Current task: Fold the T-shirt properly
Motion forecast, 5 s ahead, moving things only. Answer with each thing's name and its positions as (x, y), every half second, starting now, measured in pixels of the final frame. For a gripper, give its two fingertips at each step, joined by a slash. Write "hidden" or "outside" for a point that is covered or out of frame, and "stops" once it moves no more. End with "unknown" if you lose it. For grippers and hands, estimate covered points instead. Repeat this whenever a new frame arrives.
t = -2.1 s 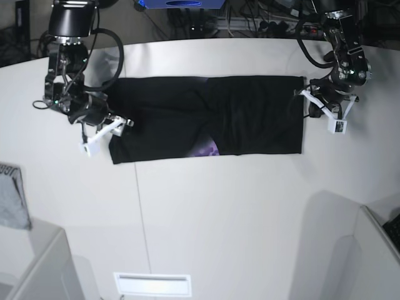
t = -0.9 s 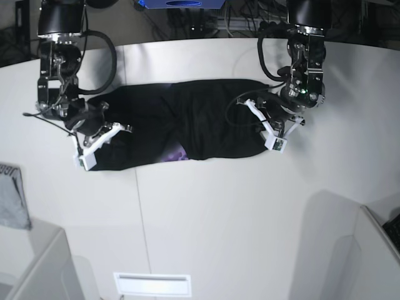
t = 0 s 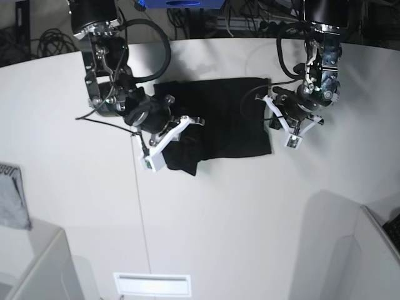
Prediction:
black T-shirt with sun print: (213, 121) (221, 121) (224, 121) (226, 120) (227, 120) (228, 120) (236, 117) (245, 113) stops
robot's left gripper: (271, 126)/(271, 125) (272, 123)/(272, 123) (273, 121)/(273, 121) (300, 106)/(300, 106) (323, 98)/(323, 98) (336, 98)/(336, 98) (335, 95)/(335, 95) (334, 94)/(334, 94) (307, 94)/(307, 94) (306, 105)/(282, 101) (291, 107)/(268, 107)
robot's right gripper: (194, 144)/(192, 144) (215, 142)/(213, 142) (239, 139)/(237, 139) (230, 141)/(228, 141) (239, 136)/(235, 135) (259, 130)/(240, 132) (288, 117)/(270, 125) (291, 123)/(272, 134) (192, 148)/(191, 148) (173, 135)/(173, 135) (171, 126)/(170, 126)

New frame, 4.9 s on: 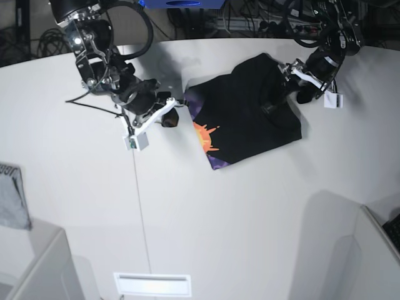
black T-shirt with sun print: (246, 112) (246, 112) (243, 113) (233, 115) (220, 117) (207, 120) (195, 123) (176, 119) (172, 118) stops
robot's left gripper: (297, 105)/(273, 105) (276, 108)/(263, 109) (271, 107)/(268, 107) (263, 121)/(259, 120) (242, 134)/(239, 131) (222, 143)/(221, 138) (202, 146)/(202, 142) (178, 144)/(178, 139) (172, 143)/(172, 138) (169, 141)/(170, 136) (169, 149)/(171, 136)
robot's right gripper: (174, 128)/(173, 128) (166, 122)/(165, 122) (138, 115)/(138, 115) (117, 108)/(117, 108) (105, 108)/(104, 108) (94, 109)/(93, 109) (82, 107)/(82, 107) (69, 103)/(69, 103) stops

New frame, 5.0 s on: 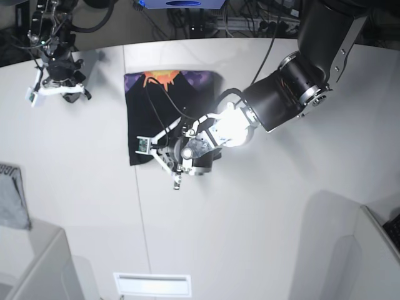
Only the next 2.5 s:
robot's left gripper: (169, 149)/(171, 136) (150, 185)/(153, 155) (210, 183)/(210, 182) (230, 79)/(230, 79) (242, 2)/(242, 2) outside
robot's right gripper: (70, 104)/(70, 104) (84, 108)/(83, 108) (80, 111)/(80, 111) (76, 77)/(75, 76) (86, 10)/(86, 10) outside

